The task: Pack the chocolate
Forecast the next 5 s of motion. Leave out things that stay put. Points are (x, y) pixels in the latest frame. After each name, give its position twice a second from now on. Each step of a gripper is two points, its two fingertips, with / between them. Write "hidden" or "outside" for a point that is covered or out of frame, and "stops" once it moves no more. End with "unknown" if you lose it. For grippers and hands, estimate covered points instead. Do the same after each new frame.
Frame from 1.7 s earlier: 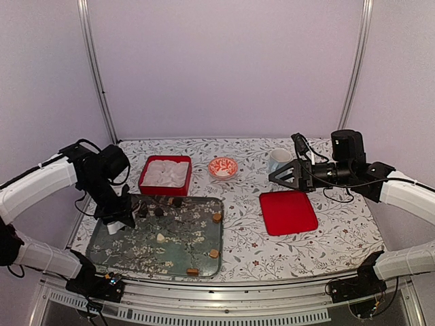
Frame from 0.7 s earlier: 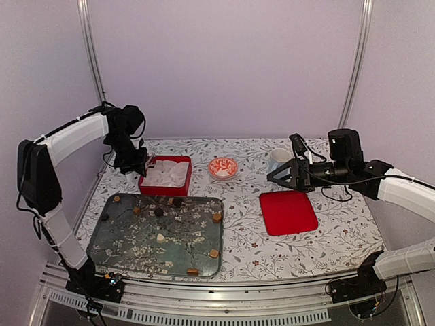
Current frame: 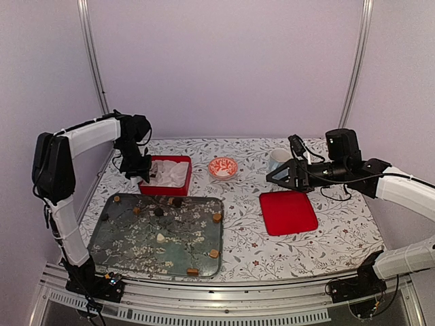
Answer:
metal tongs: (144, 177) (139, 173) (136, 186) (137, 219) (139, 215) (141, 202) (142, 183) (147, 175) (152, 177) stops
dark round chocolate: (158, 212) (158, 212) (158, 212) (151, 210) (154, 207) (158, 193) (158, 174) (161, 168) (165, 172) (168, 176) (169, 179)
robot's left gripper: (139, 183)/(148, 182) (138, 179)/(148, 177) (132, 195)/(143, 194) (133, 229)/(145, 229) (137, 228)/(148, 229) (138, 222)/(147, 224) (136, 189)/(144, 189) (143, 185)/(151, 184) (150, 184)/(157, 184) stops

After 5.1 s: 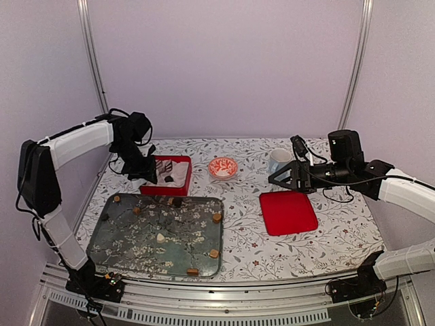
metal tongs: (150, 175) (148, 188) (155, 213) (162, 209) (149, 206) (155, 203) (160, 208) (160, 210) (152, 206) (150, 185) (160, 183)
dark oblong chocolate: (177, 202) (177, 202) (177, 202) (177, 202) (177, 202) (177, 202) (177, 202) (177, 202) (172, 198) (169, 177) (178, 178)
robot's left gripper: (146, 183)/(156, 183) (144, 199)/(154, 198) (153, 225)/(163, 224) (158, 219)/(168, 219) (148, 214)/(157, 213) (152, 213)/(161, 213) (156, 218)/(165, 219) (156, 218)/(165, 219) (149, 216)/(157, 216) (146, 191)/(154, 191) (157, 193)/(164, 194)

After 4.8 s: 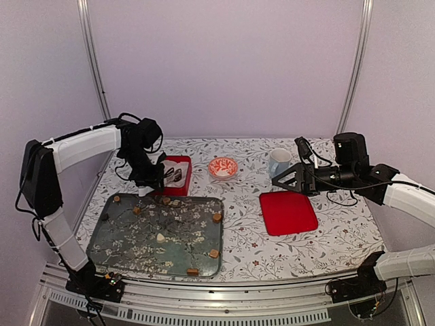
metal tongs: (159, 183) (163, 183) (162, 177) (167, 179) (173, 205) (182, 217) (184, 221) (187, 221) (183, 207) (160, 172) (158, 166)
caramel square chocolate: (217, 217) (217, 217) (217, 217) (217, 217) (217, 217) (217, 217) (217, 216) (218, 215) (215, 199) (183, 158) (177, 153)
robot's left gripper: (155, 191)/(162, 191) (159, 192)/(168, 192) (157, 188)/(167, 188) (158, 179)/(167, 179) (167, 215)/(174, 218) (175, 224)/(181, 229) (174, 229)/(179, 236) (180, 225)/(185, 231) (176, 217)/(181, 223) (154, 176)/(160, 178) (153, 182)/(160, 182)
robot's right gripper: (273, 182)/(283, 186) (273, 181)/(283, 185) (273, 182)/(284, 187) (275, 179)/(286, 183) (284, 172)/(294, 176) (284, 172)/(295, 176) (283, 169)/(293, 172) (280, 169)/(290, 172) (281, 168)/(290, 172) (275, 163)/(286, 166) (273, 169)/(284, 172)

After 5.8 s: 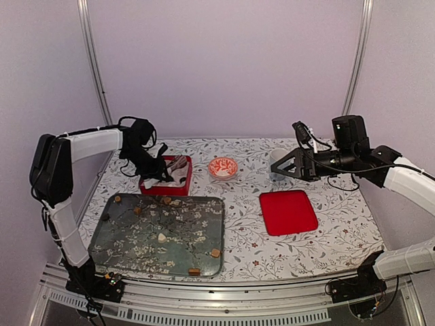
metal tongs: (164, 172) (165, 170) (164, 167) (175, 223) (164, 257) (161, 267) (161, 267) (161, 259) (158, 198) (152, 171) (154, 168)
caramel rectangular chocolate: (194, 272) (194, 272) (194, 272) (194, 272) (194, 272) (195, 271) (196, 269) (195, 258) (185, 186) (167, 161) (167, 161)
robot's left gripper: (162, 180)/(168, 180) (161, 177)/(169, 177) (158, 178)/(165, 179) (169, 234)/(175, 240) (156, 267)/(162, 275) (148, 271)/(154, 279) (150, 273)/(154, 281) (154, 266)/(158, 272) (151, 199)/(157, 200) (151, 181)/(157, 180) (152, 177)/(158, 176)

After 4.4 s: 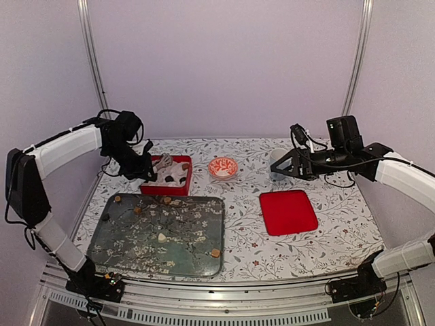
metal tongs: (151, 172) (154, 168) (155, 168) (154, 168) (137, 173) (119, 199) (120, 210) (122, 214) (123, 215) (122, 207) (131, 178)
brown cube chocolate: (137, 211) (137, 211) (137, 211) (137, 211) (137, 211) (137, 211) (137, 211) (137, 210) (137, 209) (137, 200) (145, 170)
robot's left gripper: (149, 181)/(155, 180) (152, 176)/(158, 175) (153, 176)/(159, 175) (150, 175)/(158, 174) (131, 183)/(140, 181) (113, 216)/(123, 214) (113, 224)/(124, 222) (119, 225)/(128, 224) (122, 225)/(129, 225) (121, 219)/(127, 218) (130, 181)/(136, 179)
robot's right gripper: (272, 168)/(284, 172) (275, 165)/(286, 169) (276, 164)/(287, 170) (276, 163)/(287, 169) (279, 163)/(290, 168) (280, 166)/(290, 171) (280, 167)/(289, 171) (280, 166)/(289, 171) (279, 167)/(289, 171) (279, 167)/(289, 172) (276, 163)/(286, 168)

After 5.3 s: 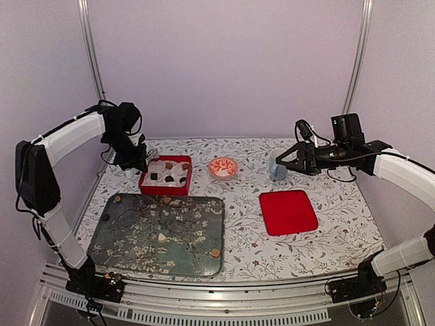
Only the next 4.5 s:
metal tongs: (143, 164) (147, 167) (148, 169) (148, 162) (161, 201) (184, 247) (193, 259) (202, 270) stops
brown cube chocolate: (154, 158) (158, 162) (159, 166) (159, 167) (159, 167) (159, 167) (159, 167) (159, 167) (159, 167) hidden
robot's left gripper: (140, 173)/(146, 172) (145, 172)/(151, 172) (143, 175)/(151, 174) (140, 163)/(148, 163) (158, 215)/(167, 215) (179, 259)/(189, 259) (191, 279)/(207, 280) (187, 280)/(214, 282) (178, 244)/(213, 241) (153, 186)/(179, 178)
robot's right gripper: (277, 161)/(287, 166) (279, 158)/(290, 165) (280, 159)/(290, 165) (281, 158)/(291, 165) (286, 160)/(295, 166) (289, 165)/(299, 172) (293, 166)/(302, 173) (296, 166)/(304, 173) (304, 171)/(317, 180) (303, 192)/(315, 197)

